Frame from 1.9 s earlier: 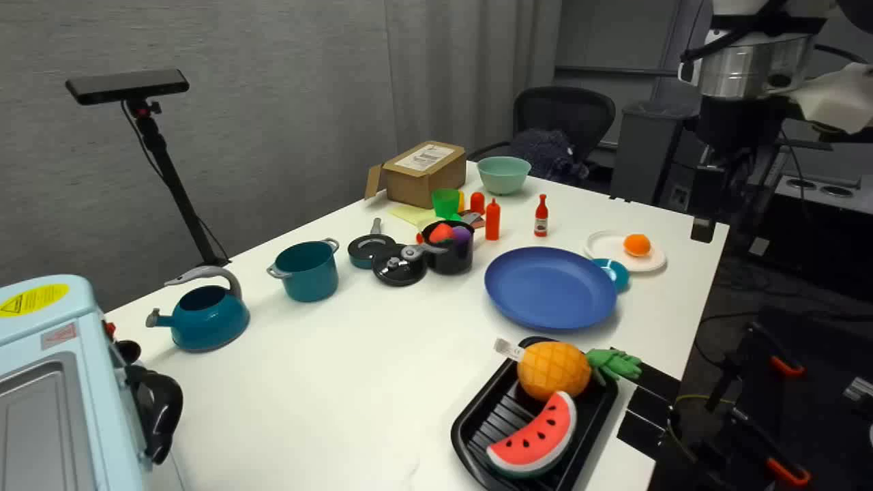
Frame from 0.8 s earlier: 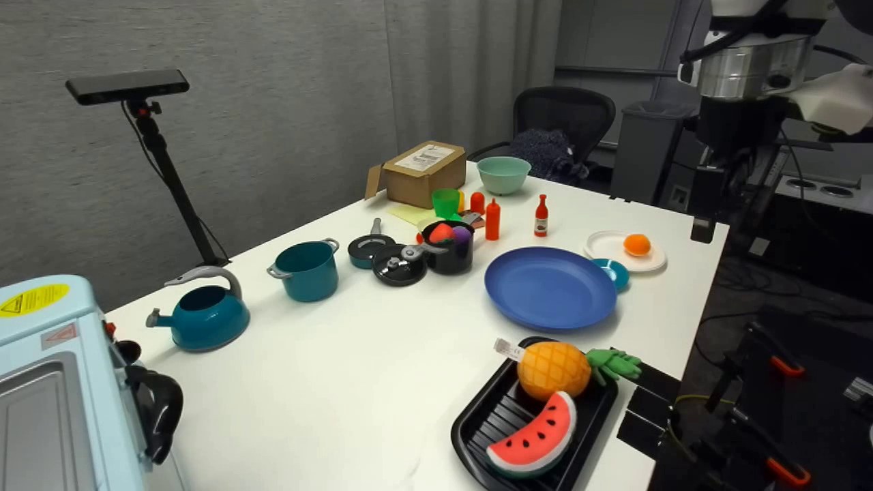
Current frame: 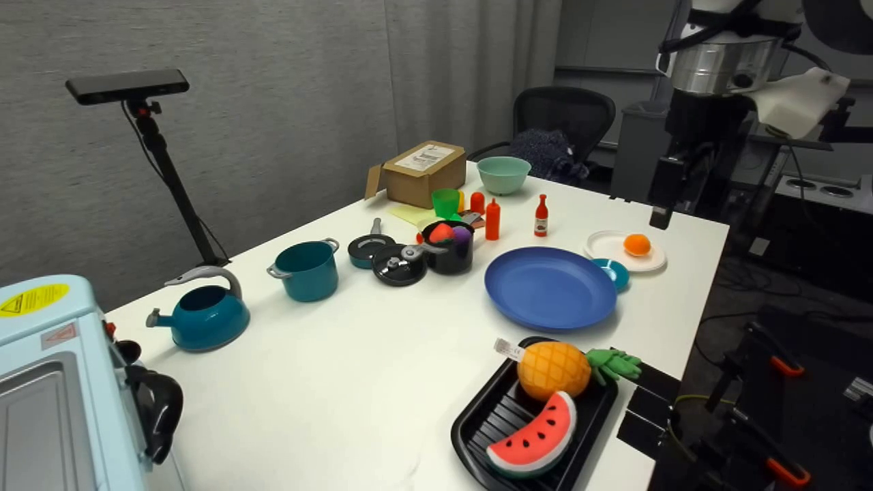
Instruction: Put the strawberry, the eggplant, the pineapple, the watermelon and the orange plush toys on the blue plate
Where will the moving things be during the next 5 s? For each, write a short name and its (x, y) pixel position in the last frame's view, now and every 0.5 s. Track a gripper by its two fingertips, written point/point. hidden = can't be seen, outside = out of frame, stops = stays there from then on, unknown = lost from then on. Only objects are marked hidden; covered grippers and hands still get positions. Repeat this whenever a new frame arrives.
red plush strawberry: (442, 235) (442, 235) (442, 235) (442, 235) (442, 235) (442, 235) (442, 235) (442, 235) (444, 236) (438, 224) (464, 213)
gripper: (689, 198)/(662, 224) (609, 174)/(579, 194) (557, 161)/(524, 179) (555, 161)/(522, 178) (544, 147)/(510, 162) (518, 163)/(486, 176) (489, 189)/(461, 201) (466, 217)/(435, 226) (454, 233)/(434, 240) (444, 226)/(439, 228) (463, 207)/(460, 209)

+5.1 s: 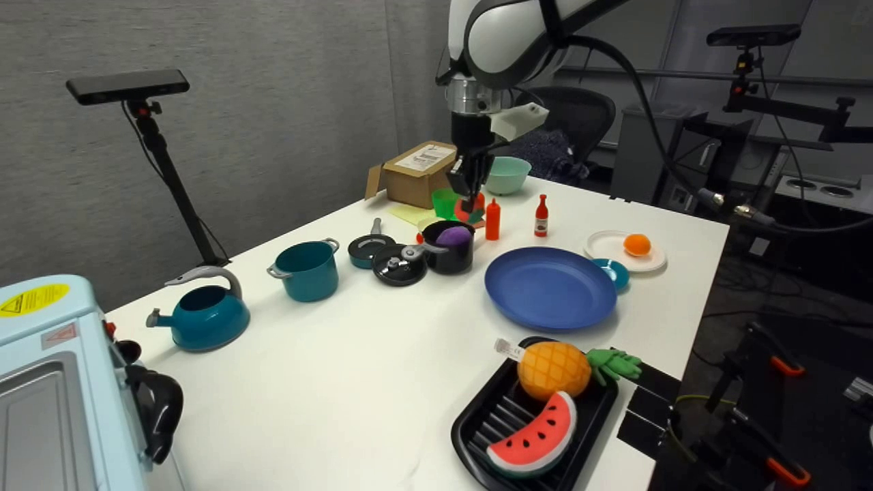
red plush strawberry: (469, 211) (515, 235) (529, 250) (511, 271) (503, 278) stops
gripper: (473, 209)/(470, 211) (517, 233)/(515, 236) (534, 241)/(529, 249) (523, 208)/(506, 225) (498, 185)/(475, 200) (464, 209)/(433, 220) (468, 220)/(433, 229) (467, 227)/(432, 236) (461, 234)/(440, 240) (445, 216)/(444, 216) (450, 176)/(442, 178)

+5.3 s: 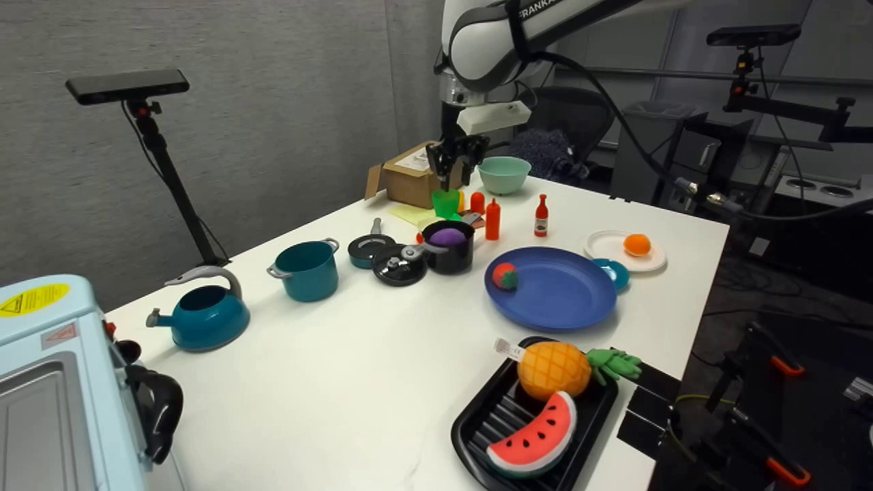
gripper: (465, 184)/(447, 190) (469, 214)/(436, 224) (481, 221)/(449, 230) (481, 216)/(449, 224) (468, 203)/(434, 208) (461, 211)/(425, 212) (468, 227)/(433, 229) (473, 232)/(439, 236) (476, 232)/(442, 237) (472, 227)/(455, 231) (459, 223)/(459, 223)

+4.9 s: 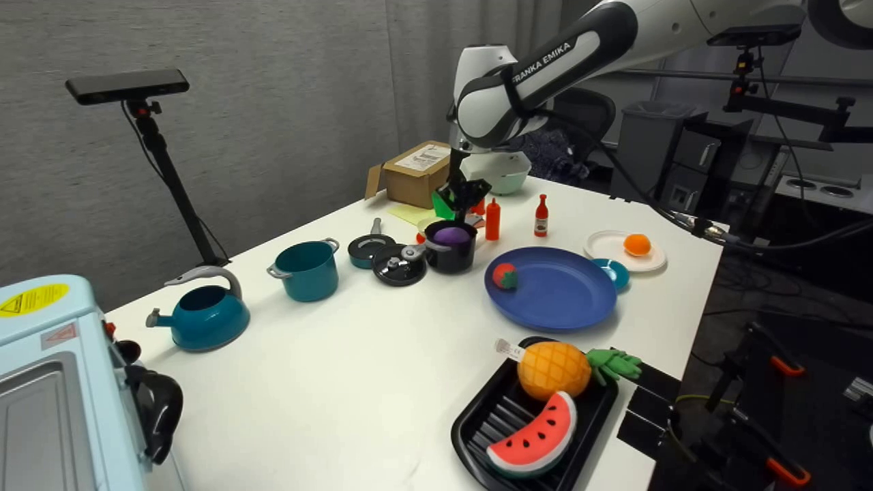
purple plush eggplant: (452, 239) (452, 239) (451, 239) (450, 240) (442, 227) (465, 225) (499, 228) (534, 230) (538, 248) (541, 268) (541, 271)
gripper: (462, 223)/(459, 223) (464, 225)/(453, 228) (472, 228)/(443, 236) (465, 237)/(452, 242) (452, 227)/(448, 228) (456, 199)/(453, 200) (505, 201)/(502, 204) (542, 223)/(540, 225) (549, 221)/(534, 234) (510, 191)/(479, 207) (505, 191)/(473, 206)

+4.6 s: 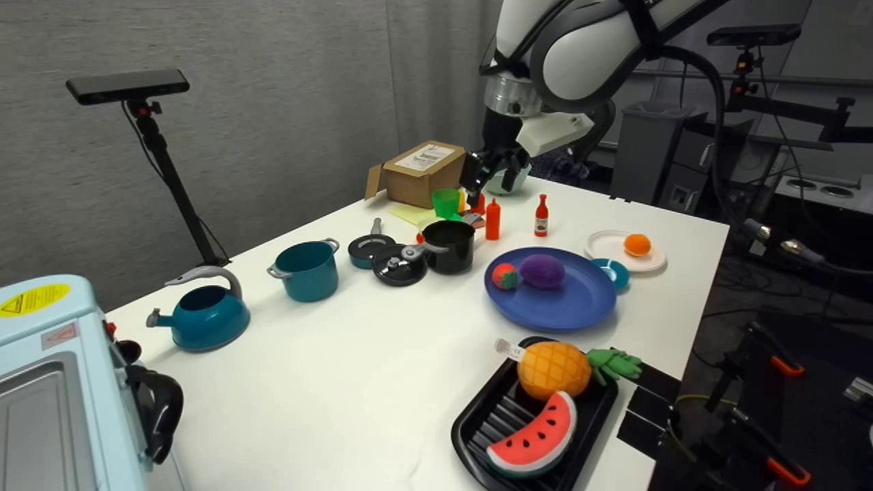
plush pineapple: (567, 370) (567, 370) (567, 370) (567, 370) (567, 370) (567, 370) (567, 370) (566, 370) (559, 373) (545, 377) (527, 307)
plush watermelon slice: (536, 438) (536, 438) (536, 438) (536, 438) (536, 438) (536, 438) (535, 438) (533, 438) (534, 439) (534, 441) (518, 421)
gripper: (505, 189)/(474, 204) (505, 191)/(473, 206) (506, 193)/(475, 208) (507, 217)/(486, 237) (525, 273)/(512, 300) (557, 309)/(560, 336) (562, 320)/(568, 347) (559, 327)/(565, 356) (554, 353)/(561, 380) (534, 369)/(536, 378) (518, 300)/(518, 304)

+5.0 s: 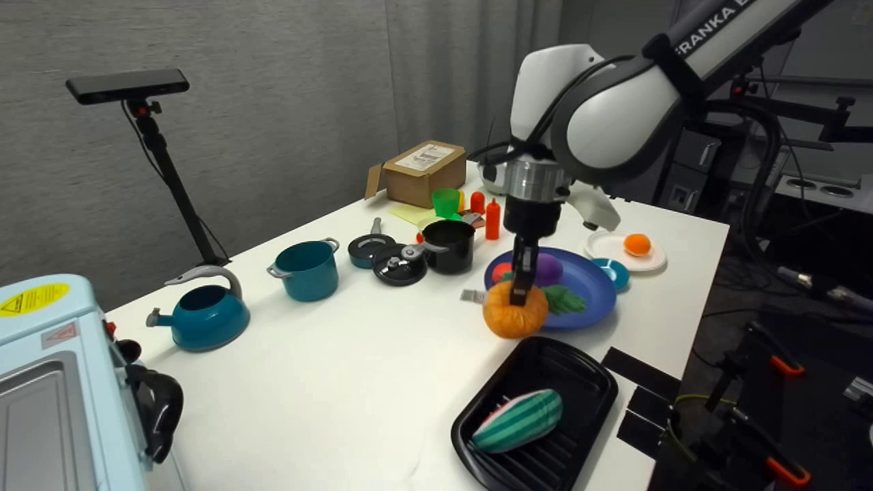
plush pineapple: (527, 307) (535, 255) (545, 266) (554, 282) (558, 289) (558, 289) hidden hidden hidden (558, 289) (558, 289)
plush watermelon slice: (518, 421) (521, 425) (521, 426) (521, 426) (521, 426) (521, 426) (521, 426) (521, 426) (521, 426) (515, 415) (504, 340)
gripper: (518, 300)/(518, 304) (528, 241)/(527, 244) (546, 278)/(545, 282) (547, 263)/(543, 282) (531, 223)/(520, 246) (526, 266)/(526, 292) (529, 272)/(530, 299) (525, 298)/(526, 327) (519, 402)/(532, 449) (508, 419)/(515, 444) (495, 358)/(496, 363)

